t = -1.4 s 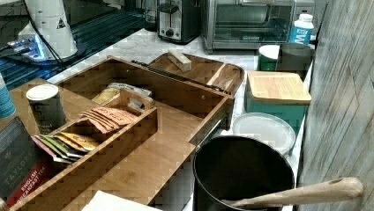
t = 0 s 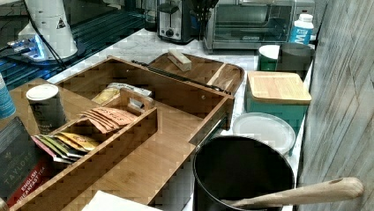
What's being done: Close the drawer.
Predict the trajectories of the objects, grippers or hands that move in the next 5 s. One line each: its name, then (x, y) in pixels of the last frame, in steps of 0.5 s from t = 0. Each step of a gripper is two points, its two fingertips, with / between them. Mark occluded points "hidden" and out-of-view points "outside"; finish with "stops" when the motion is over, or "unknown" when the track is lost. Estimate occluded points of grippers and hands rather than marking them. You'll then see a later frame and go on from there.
wooden drawer with black handle: (144, 105) (144, 105) (144, 105) (144, 105) (144, 105) (144, 105) (137, 109) (129, 115) (117, 123) (100, 135) (89, 143)
black robot gripper: (201, 36)/(204, 37) (192, 55)/(196, 56) (190, 72)/(195, 73) (195, 80)/(199, 81) (189, 80)/(194, 81) (184, 79)/(189, 81) (177, 84)/(182, 85) (171, 89)/(176, 90) (161, 96)/(166, 98) (146, 106)/(151, 108) (137, 112)/(143, 114)

